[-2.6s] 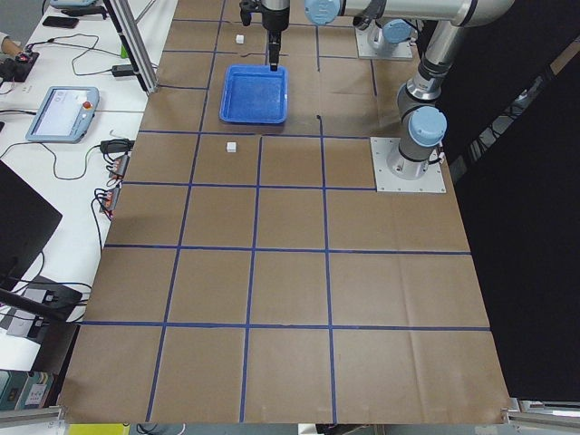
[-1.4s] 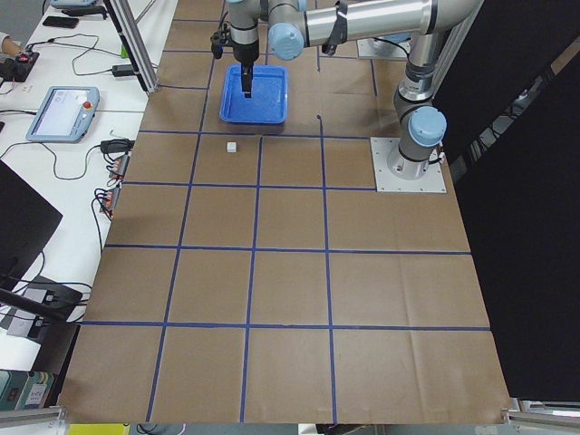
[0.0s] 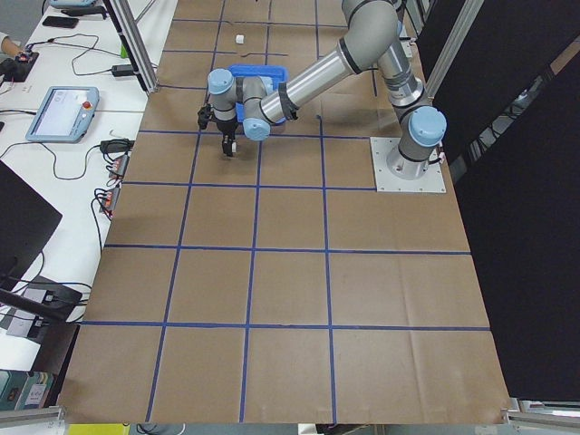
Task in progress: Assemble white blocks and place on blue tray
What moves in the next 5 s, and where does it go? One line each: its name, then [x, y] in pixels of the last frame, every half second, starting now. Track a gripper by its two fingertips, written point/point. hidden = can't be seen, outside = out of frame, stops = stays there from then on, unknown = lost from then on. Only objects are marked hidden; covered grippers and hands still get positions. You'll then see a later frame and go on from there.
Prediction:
white block: [231, 147] [231, 143] [233, 135] [242, 117] [252, 100] [257, 93] [258, 95] stops
white block: [239, 39] [239, 39] [239, 39] [239, 39] [239, 39] [240, 36] [241, 29] [242, 22] [244, 21] [246, 34] [248, 57]
robot's left gripper: [231, 155]/[233, 140] [230, 152]/[231, 145] [232, 132]/[233, 126] [245, 101]/[249, 96] [253, 94]/[259, 91] [253, 94]/[261, 94] [255, 97]/[263, 97] [256, 98]/[267, 98] [248, 88]/[268, 88] [253, 65]/[276, 63] [272, 46]/[296, 41]
robot's right gripper: [257, 3]/[237, 1] [251, 24]/[233, 23] [253, 36]/[235, 36] [254, 39]/[236, 39] [253, 39]/[235, 39] [247, 40]/[239, 40] [243, 35]/[236, 34] [247, 22]/[239, 21] [249, 21]/[242, 20] [254, 36]/[247, 36] [253, 59]/[246, 58]

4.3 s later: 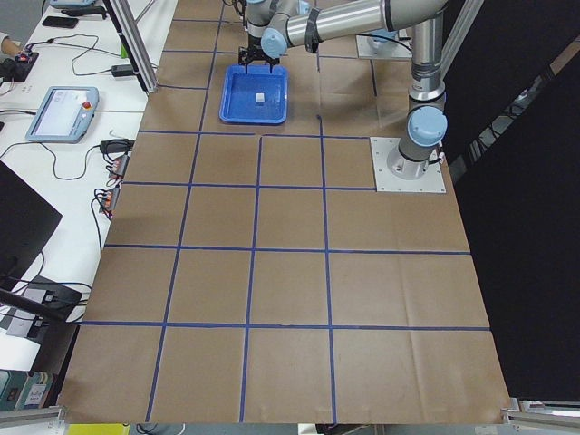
white block: [246, 24] [247, 50] [249, 68] [252, 82] [258, 88] [261, 91] stops
robot's left gripper: [248, 75]/[270, 74] [265, 49]/[290, 46] [275, 49]/[296, 38] [274, 49]/[281, 32] [272, 54]/[275, 36] stops
robot's right gripper: [253, 28]/[245, 28] [253, 51]/[246, 51] [254, 72]/[246, 71] [258, 86]/[250, 84] [264, 91]/[256, 90] stops

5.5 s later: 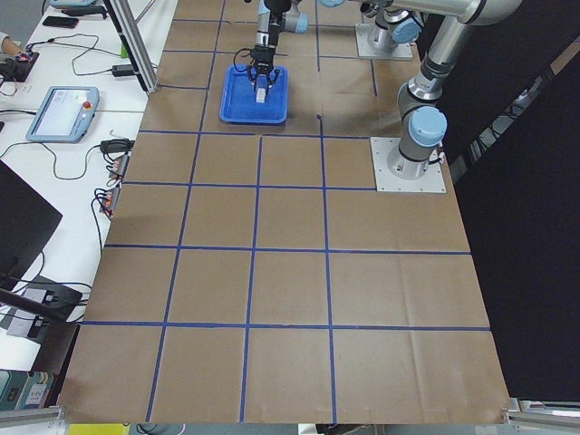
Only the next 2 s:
robot's right gripper: [267, 95]/[257, 93] [268, 89]/[248, 85] [263, 73]/[245, 67] [265, 46]/[253, 37] [279, 7]/outside

